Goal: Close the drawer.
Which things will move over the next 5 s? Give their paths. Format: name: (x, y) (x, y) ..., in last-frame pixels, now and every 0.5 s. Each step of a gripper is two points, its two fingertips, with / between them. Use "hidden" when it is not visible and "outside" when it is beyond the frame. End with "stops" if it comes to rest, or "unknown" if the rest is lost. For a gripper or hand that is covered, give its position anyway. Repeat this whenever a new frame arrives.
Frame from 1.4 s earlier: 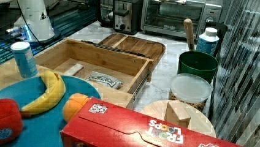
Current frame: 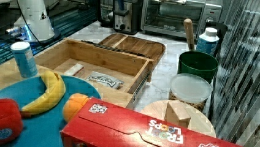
wooden drawer with black handle: (97, 71) (97, 71) (97, 71) (97, 71) (97, 71) (94, 73) (90, 76) (79, 85) (66, 97) (60, 102) (59, 102)
black robot gripper: (120, 9)/(122, 10) (129, 15)/(131, 16) (138, 22)/(140, 22) (135, 31)/(137, 31) (126, 42)/(128, 42) (119, 50)/(121, 50) (113, 55)/(115, 56) (108, 64)/(111, 64) (98, 76)/(101, 77) (94, 81)/(97, 82) (94, 82)/(97, 83)

